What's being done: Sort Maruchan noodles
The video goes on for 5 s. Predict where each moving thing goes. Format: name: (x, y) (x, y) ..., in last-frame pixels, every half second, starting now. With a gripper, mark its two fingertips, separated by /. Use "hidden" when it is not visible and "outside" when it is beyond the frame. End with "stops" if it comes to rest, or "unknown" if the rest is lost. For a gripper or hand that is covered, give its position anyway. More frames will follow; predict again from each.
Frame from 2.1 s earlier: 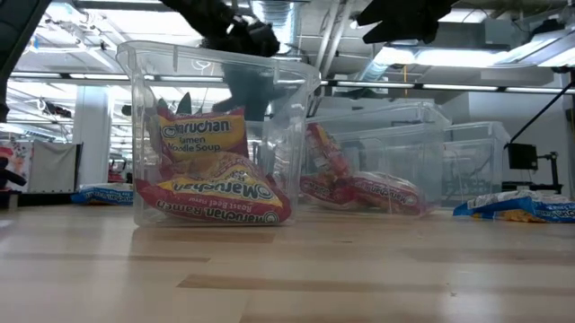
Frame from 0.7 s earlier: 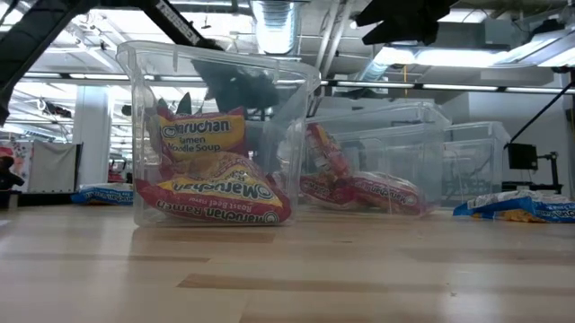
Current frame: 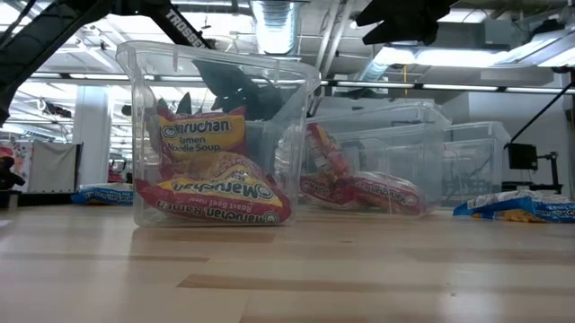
red Maruchan ramen packet: hidden hidden hidden (357, 96) (363, 108) (374, 128) (385, 148) stops
robot's left gripper: (252, 207)/(254, 207) (252, 167)/(252, 167) (267, 102)/(267, 102) (339, 77)/(339, 77) (361, 100)/(370, 94) (318, 56)/(328, 43) (220, 6)/outside outside outside (207, 32)/(205, 9) (245, 57)/(256, 47)
robot's right gripper: (358, 22)/(364, 42) (358, 22)/(364, 42) (357, 21)/(364, 41) outside/(359, 4) outside outside outside outside/(353, 3) outside/(353, 6) stops

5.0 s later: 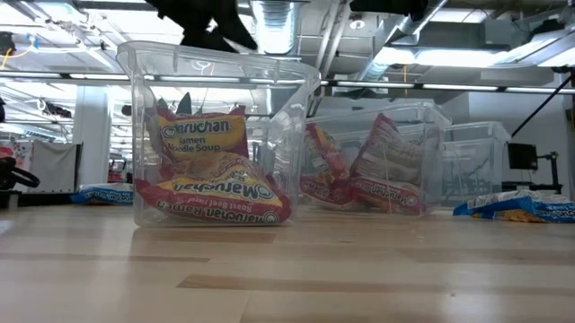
robot's left gripper: (245, 57)/(256, 47) (246, 100)/(258, 95) (246, 113)/(258, 109) (254, 150)/(265, 151) (236, 166)/(245, 168) (223, 185)/(233, 188) (216, 193)/(219, 194) (226, 179)/(226, 179) (240, 153)/(240, 153) (248, 123)/(248, 123) (263, 89)/(263, 89)
robot's right gripper: outside/(352, 8) outside/(352, 8) outside/(354, 14) outside/(354, 18) stops

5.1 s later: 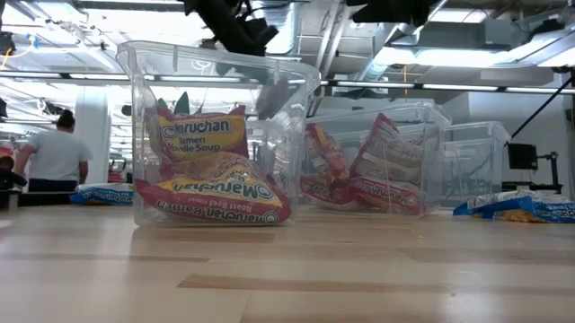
red and yellow Maruchan ramen packet: (272, 98) (321, 52) (345, 124) (351, 138) stops
blue Maruchan ramen packet: (521, 206) (521, 206) (521, 206) (521, 206) (521, 206) (521, 206) (521, 206) (521, 206) (527, 203) (536, 198) (546, 192)
robot's left gripper: (271, 83)/(271, 83) (316, 39)/(316, 39) (329, 73)/(329, 73) (323, 65)/(323, 65) (236, 40)/(236, 40) (180, 8)/(180, 8) stops
robot's right gripper: outside/(355, 18) outside outside outside/(392, 1) (376, 13)/(386, 25) (395, 49)/(397, 56) (523, 96)/(524, 105) (538, 131)/(539, 133) (526, 195)/(539, 187) (507, 211)/(517, 199) (560, 203)/(560, 202)

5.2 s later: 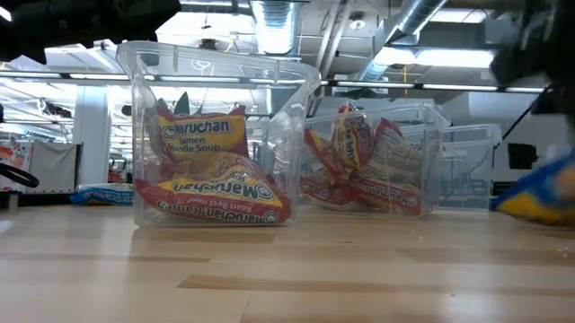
blue Maruchan ramen packet: (550, 190) (418, 44) (435, 90) (418, 197) (418, 197) (418, 197) (418, 197) (418, 197) hidden hidden (418, 197)
blue Maruchan ramen packet: hidden hidden hidden hidden hidden hidden hidden hidden (480, 213) (489, 205) (492, 80)
robot's right gripper: outside (433, 19)/(433, 19) (428, 73)/(431, 72) (402, 83)/(418, 83) outside outside outside outside (523, 168)/(512, 175) (522, 226)/(513, 215) outside

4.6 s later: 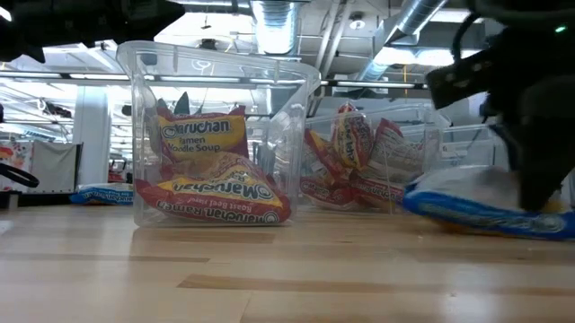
blue Maruchan ramen packet: (492, 204) (492, 49) (402, 47) (420, 100) (456, 192) stops
blue Maruchan ramen packet: (110, 195) (110, 195) (110, 195) (110, 195) (110, 195) (110, 195) (110, 195) (110, 195) (107, 192) (99, 186) (92, 180)
robot's left gripper: (184, 8)/(184, 8) (183, 7)/(183, 7) (183, 4)/(183, 4) (183, 5)/(183, 5) (184, 7)/(184, 7) (190, 44)/(190, 43) (143, 105)/(155, 104) (104, 155)/(115, 162) (90, 175)/(99, 185) (93, 186)/(99, 196) (57, 171)/(57, 171)
robot's right gripper: (535, 213)/(530, 209) outside (416, 47)/(416, 47) (427, 98)/(430, 98) (418, 100)/(434, 97) (422, 81)/(438, 79) (440, 84)/(457, 85) stops

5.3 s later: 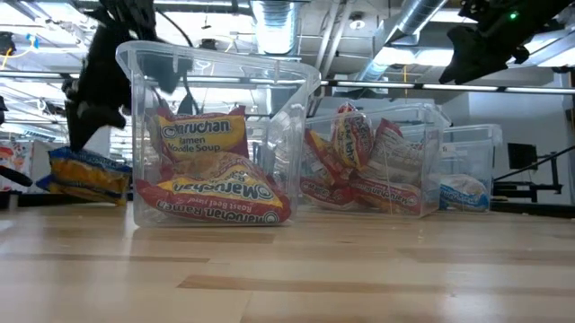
blue Maruchan ramen packet: (87, 176) (81, 195) stops
robot's left gripper: (65, 144)/(65, 144) (93, 128)/(93, 128) (88, 154)/(90, 157) (84, 167)/(95, 174) (92, 185)/(102, 192) (84, 193)/(89, 198) (92, 184)/(92, 184) (102, 162)/(102, 162) (119, 128)/(119, 128) (101, 157)/(106, 158) (105, 167)/(114, 162)

